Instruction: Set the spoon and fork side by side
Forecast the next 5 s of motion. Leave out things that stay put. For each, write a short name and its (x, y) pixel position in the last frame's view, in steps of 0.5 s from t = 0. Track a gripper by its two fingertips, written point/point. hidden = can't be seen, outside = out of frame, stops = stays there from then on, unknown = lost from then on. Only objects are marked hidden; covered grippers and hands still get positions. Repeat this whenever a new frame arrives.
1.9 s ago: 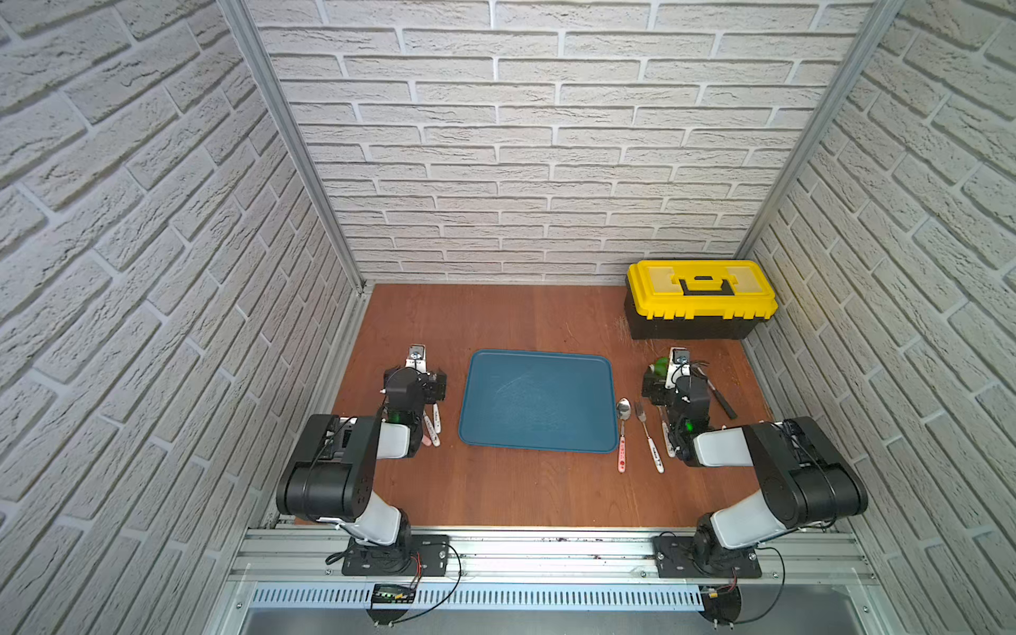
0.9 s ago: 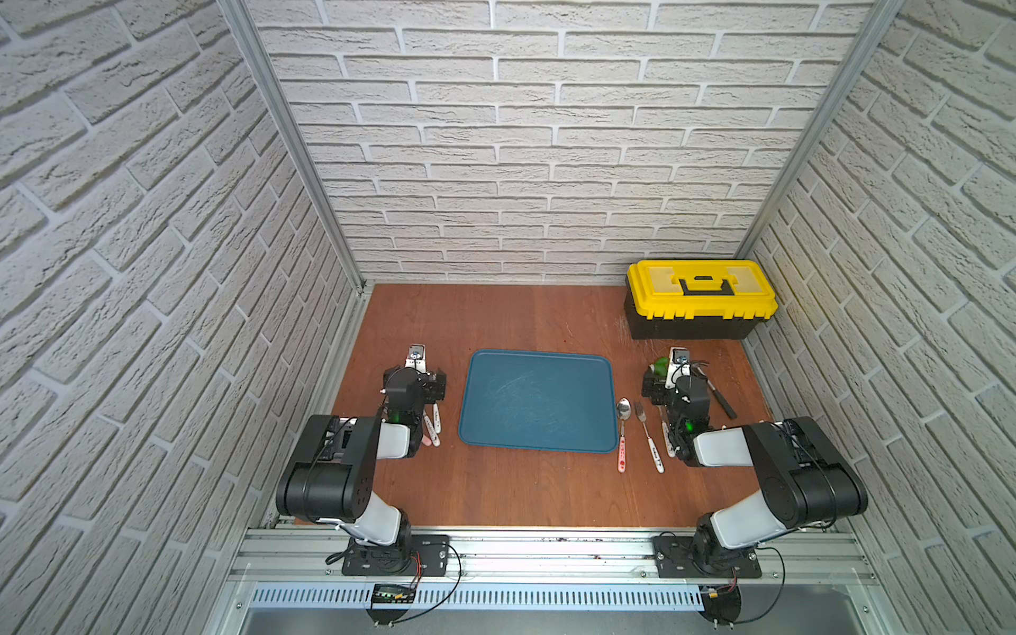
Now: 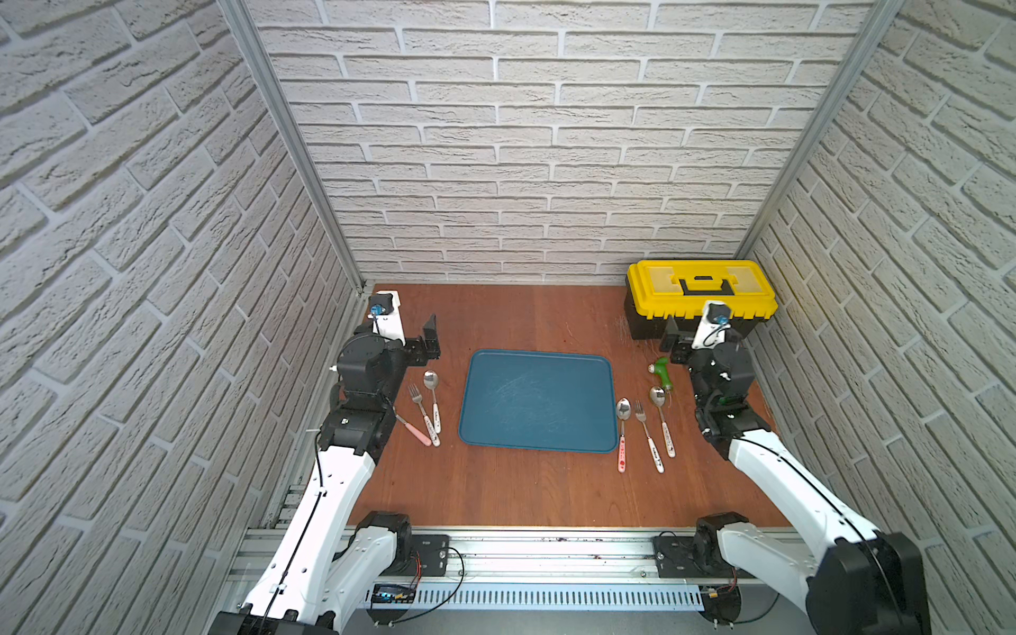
white-handled fork: (426, 416) (426, 416) (426, 416) (426, 416) (426, 416) (426, 416) (426, 416) (426, 416) (423, 418) (435, 410) (484, 384)
robot's left gripper: (386, 316)/(432, 316) (410, 333)/(411, 332) (424, 368)/(425, 367) (420, 421)/(422, 420) (411, 430)/(430, 418) (414, 418)/(428, 409) (418, 424)/(431, 417) (423, 426)/(432, 421) (422, 427)/(427, 424) (421, 418)/(426, 416) (481, 385)/(486, 386)
robot's right gripper: (667, 319)/(711, 323) (652, 335)/(669, 340) (650, 341)/(664, 344) (647, 344)/(662, 347) stops

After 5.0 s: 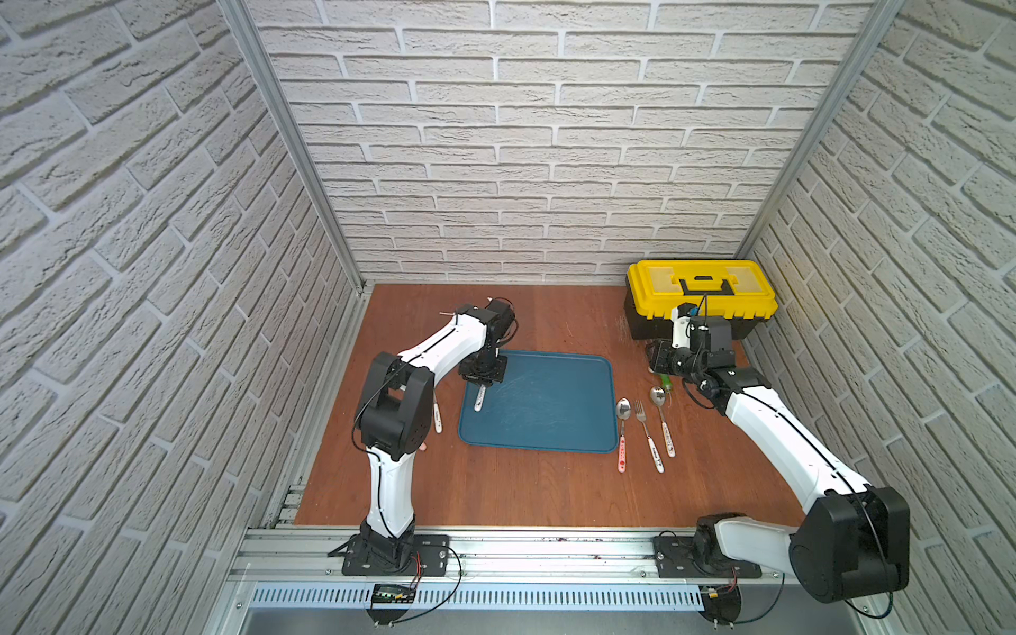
white-handled fork: (484, 384) (483, 398) (482, 405) stops
robot's left gripper: (481, 385)/(486, 386) (485, 404)/(490, 405) (479, 409)/(484, 409) (478, 408)/(486, 408) (474, 406)/(492, 407) (474, 374)/(506, 375) (477, 379)/(508, 383) stops
robot's right gripper: (644, 347)/(658, 349) (644, 347)/(658, 349) (644, 347)/(658, 349) (644, 348)/(658, 350) (643, 349)/(658, 352) (650, 385)/(668, 390) (659, 417)/(675, 421) (659, 435)/(673, 438) (660, 437)/(671, 439) (663, 439)/(669, 441) (657, 430)/(663, 431)

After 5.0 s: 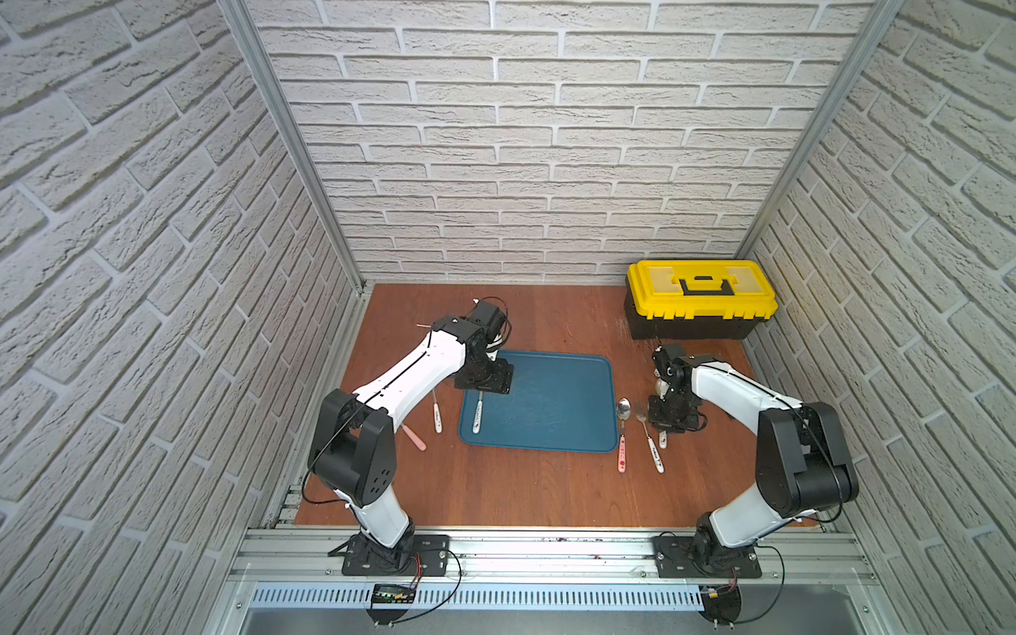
white-handled spoon: (662, 413) (618, 389) (540, 396) (502, 397) stops
robot's left gripper: (478, 387)/(508, 390) (466, 381)/(497, 382) (447, 379)/(478, 377) (442, 382)/(474, 379) (443, 383)/(474, 380) (443, 383)/(474, 380) (443, 384)/(475, 380) (443, 385)/(475, 381) (442, 387)/(474, 383) (468, 396)/(497, 396) (484, 413)/(505, 413)
robot's right gripper: (657, 430)/(663, 431) (615, 407)/(620, 407) (537, 414)/(542, 415) (496, 412)/(501, 413) (485, 413)/(490, 414) (486, 413)/(491, 414) (487, 417)/(492, 418) (484, 416)/(493, 418) (513, 408)/(524, 409) (577, 403)/(589, 405) (620, 417)/(632, 420)

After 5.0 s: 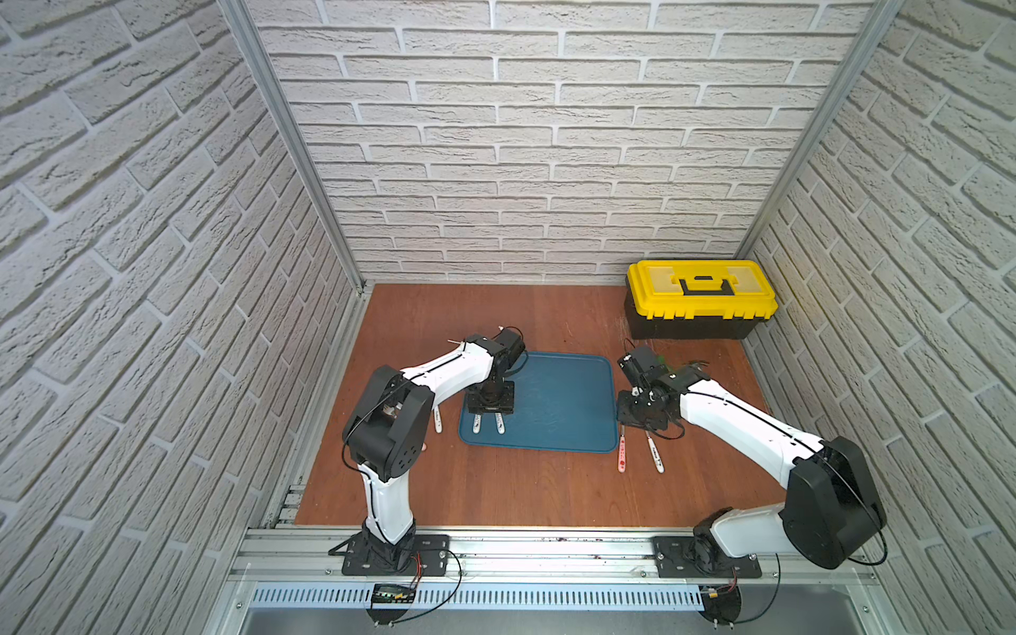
robot's left gripper: (484, 413)/(505, 413) (492, 416)/(507, 416) (490, 415)/(502, 415) (491, 415)/(499, 416) (491, 415)/(498, 415) (491, 415)/(498, 415) (485, 413)/(499, 414) (478, 386)/(504, 388) (472, 388)/(499, 390) stops
robot's right gripper: (620, 417)/(632, 420) (622, 421)/(633, 424) (621, 424)/(632, 427) (621, 422)/(631, 425) (622, 424)/(632, 427) (623, 425)/(634, 428) (624, 428)/(635, 431) (641, 431)/(655, 436) (645, 451)/(658, 455) (645, 453)/(651, 454) (645, 446)/(650, 448)

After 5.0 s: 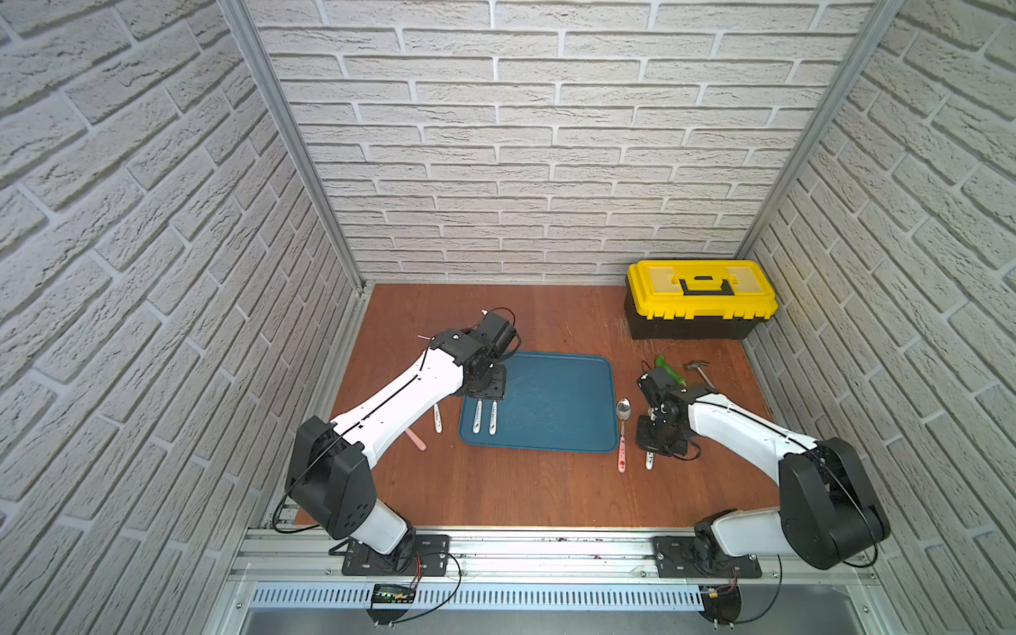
white-handled fork: (651, 437) (614, 404) (543, 400) (528, 403) stops
robot's left gripper: (469, 387)/(496, 389) (469, 385)/(495, 387) (451, 384)/(477, 383) (450, 386)/(476, 385) (451, 387)/(477, 386) (450, 388)/(477, 388) (445, 392)/(473, 389) (431, 417)/(452, 410) (429, 424)/(446, 419) stops
robot's right gripper: (644, 448)/(650, 450) (612, 417)/(617, 419) (536, 412)/(541, 413) (522, 414)/(527, 415) (519, 417)/(524, 418) (517, 418)/(524, 419) (518, 416)/(530, 418) (557, 407)/(570, 408) (581, 413)/(594, 415) (590, 419)/(602, 420) (594, 419)/(606, 421)

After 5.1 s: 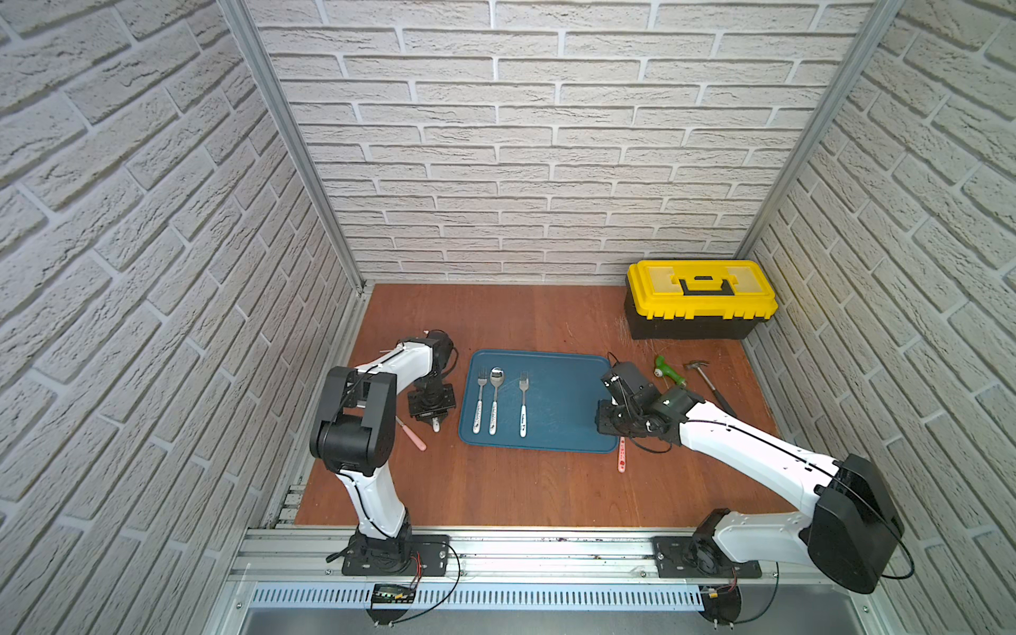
white-handled spoon: (432, 402) (448, 392) (517, 380) (537, 392) (537, 401) stops
robot's left gripper: (433, 423)/(440, 422) (447, 413)/(453, 412) (516, 401)/(523, 401) (536, 413)/(542, 413) (533, 424)/(539, 424) (538, 426)/(545, 426) (537, 427)/(544, 427) (535, 427)/(545, 427) (535, 424)/(546, 424) (508, 397)/(529, 398) (408, 448)/(427, 435)
robot's right gripper: (594, 420)/(606, 422) (596, 419)/(608, 421) (615, 416)/(627, 419) (621, 420)/(633, 423) (620, 422)/(632, 425) (622, 425)/(633, 428) (623, 425)/(634, 429) (624, 426)/(635, 429) (623, 426)/(635, 430) (622, 424)/(633, 428) (616, 420)/(627, 424)

